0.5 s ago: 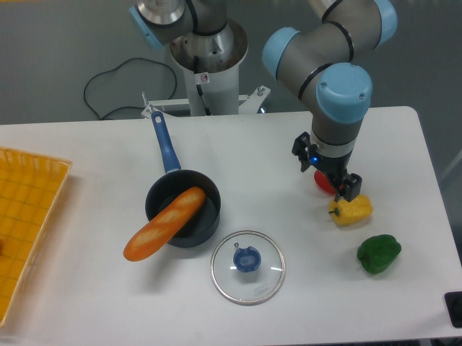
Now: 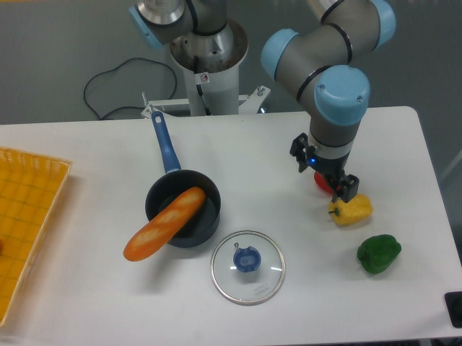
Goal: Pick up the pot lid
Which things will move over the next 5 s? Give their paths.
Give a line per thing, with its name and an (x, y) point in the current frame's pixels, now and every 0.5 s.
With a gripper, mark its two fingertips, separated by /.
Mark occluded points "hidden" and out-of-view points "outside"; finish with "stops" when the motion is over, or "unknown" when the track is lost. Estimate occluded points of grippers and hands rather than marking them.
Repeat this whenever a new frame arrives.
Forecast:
gripper: (336, 198)/(305, 171) (320, 186)/(291, 159) (314, 188)/(280, 168) (303, 209)/(264, 199) (288, 226)/(249, 221) (276, 241)/(236, 241) (273, 251)/(233, 254) (272, 256)/(233, 260) (269, 258)/(230, 262) (266, 259)/(228, 263) (259, 261)/(235, 263)

